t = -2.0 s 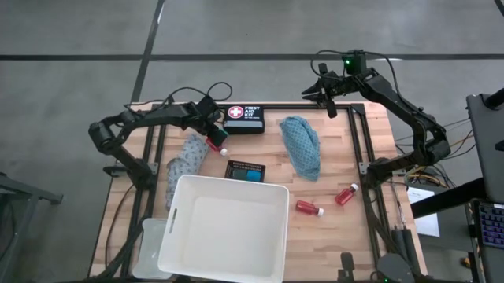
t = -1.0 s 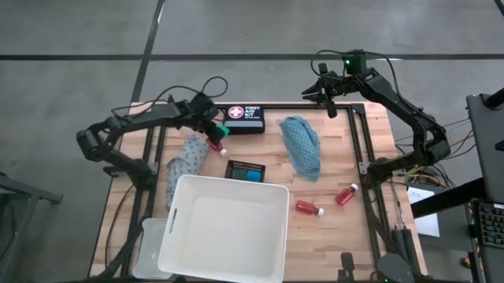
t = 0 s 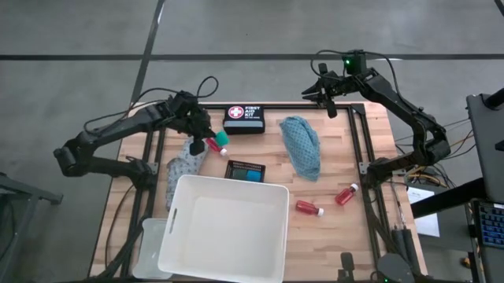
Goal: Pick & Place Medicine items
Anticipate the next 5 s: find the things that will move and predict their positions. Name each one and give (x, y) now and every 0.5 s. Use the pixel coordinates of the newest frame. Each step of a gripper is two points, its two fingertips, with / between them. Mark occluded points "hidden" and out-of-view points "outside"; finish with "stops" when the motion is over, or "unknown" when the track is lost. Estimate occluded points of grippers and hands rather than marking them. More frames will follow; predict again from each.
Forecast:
green cube: (221, 138) (224, 140) (226, 142) (228, 149) (232, 158) (236, 169) (238, 176) stops
robot's left gripper: (216, 135)/(216, 136) (219, 136)/(219, 136) (220, 138)/(220, 139) (223, 145)/(223, 146) (229, 155)/(228, 155) (233, 167)/(233, 167) (235, 171)/(235, 171) (237, 173)/(237, 174) (238, 173)/(238, 173) (238, 172)/(238, 174) (239, 172)/(237, 179)

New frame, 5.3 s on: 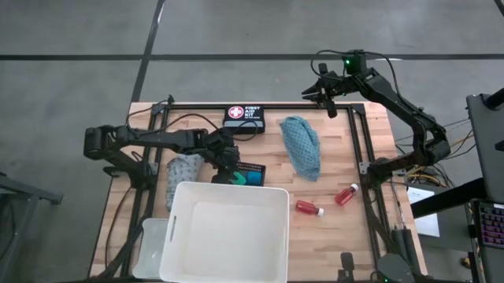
robot's left gripper: (239, 172)/(237, 180) (239, 172)/(237, 180) (239, 173)/(237, 180) (239, 173)/(237, 181) (238, 170)/(237, 178) (236, 159)/(235, 167) (226, 144)/(230, 151) (216, 134)/(219, 141) (208, 116)/(214, 121) (207, 105)/(215, 108) (199, 130)/(208, 124)

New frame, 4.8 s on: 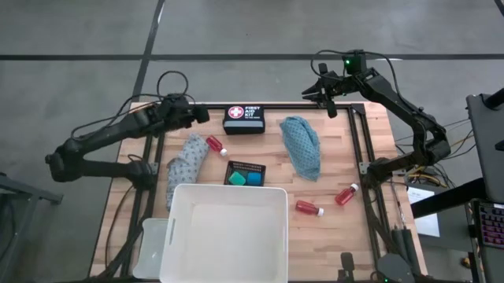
red bottle with white cap: (216, 145) (216, 145) (216, 145) (216, 145) (216, 145) (216, 145) (218, 146) (217, 145) (215, 143) (197, 132) (171, 139)
robot's left gripper: (198, 116)/(207, 113) (204, 140)/(213, 134) (212, 143)/(221, 137) (212, 147)/(221, 141) (206, 146)/(215, 141) (213, 149)/(222, 144) (215, 152)/(224, 147) (216, 151)/(224, 147) (215, 148)/(223, 145) (195, 130)/(204, 127) (168, 148)/(176, 147)

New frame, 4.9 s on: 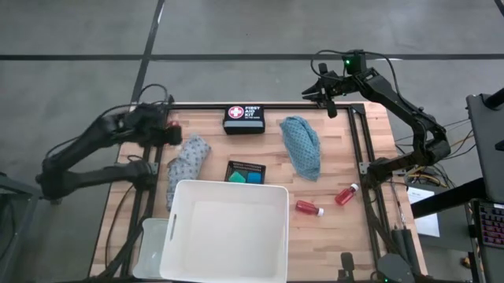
red bottle with white cap: (173, 134) (160, 160) (161, 158) (162, 161) (159, 166) (160, 155) (170, 147) (177, 150) (172, 166) (161, 187) (152, 205)
robot's left gripper: (174, 140)/(182, 139) (159, 164)/(167, 163) (161, 160)/(169, 158) (161, 163)/(169, 164) (156, 173)/(162, 175) (165, 157)/(167, 161) (167, 149)/(172, 150) (192, 148)/(197, 150) (182, 167)/(186, 172) (158, 192)/(162, 198) (150, 209)/(156, 216)

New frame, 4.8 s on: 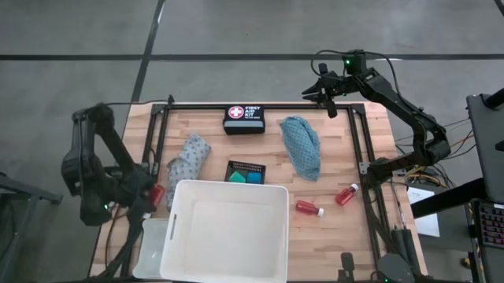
red bottle with white cap: (154, 200) (149, 214) (152, 219) (158, 226) (162, 232) (160, 233) (159, 241) (159, 248) (160, 255) (159, 258) (157, 261)
robot's left gripper: (153, 202)/(157, 209) (145, 216)/(151, 224) (147, 223)/(155, 229) (155, 235)/(164, 239) (160, 237)/(168, 241) (158, 230)/(160, 241) (157, 239)/(158, 250) (159, 242)/(160, 254) (157, 243)/(157, 258) (160, 218)/(159, 233) (164, 156)/(165, 172)

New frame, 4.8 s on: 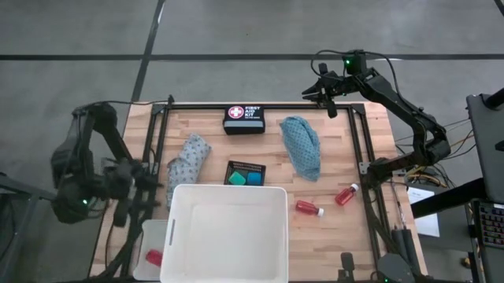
robot's left gripper: (165, 187)/(162, 205) (177, 136)/(185, 148) (217, 104)/(222, 120) (247, 110)/(245, 126) (252, 110)/(252, 124) (246, 115)/(249, 125) (246, 113)/(248, 128) (246, 114)/(247, 128) (246, 115)/(247, 130) (245, 118)/(247, 132) (244, 124)/(245, 137)
robot's right gripper: (302, 97)/(302, 94) (302, 97)/(302, 94) (302, 97)/(302, 94) (302, 97)/(302, 94) (302, 97)/(302, 94) (302, 97)/(302, 94) (302, 97)/(302, 94) (302, 97)/(302, 94) (302, 98)/(301, 95) (301, 98)/(301, 96) (307, 107)/(306, 103)

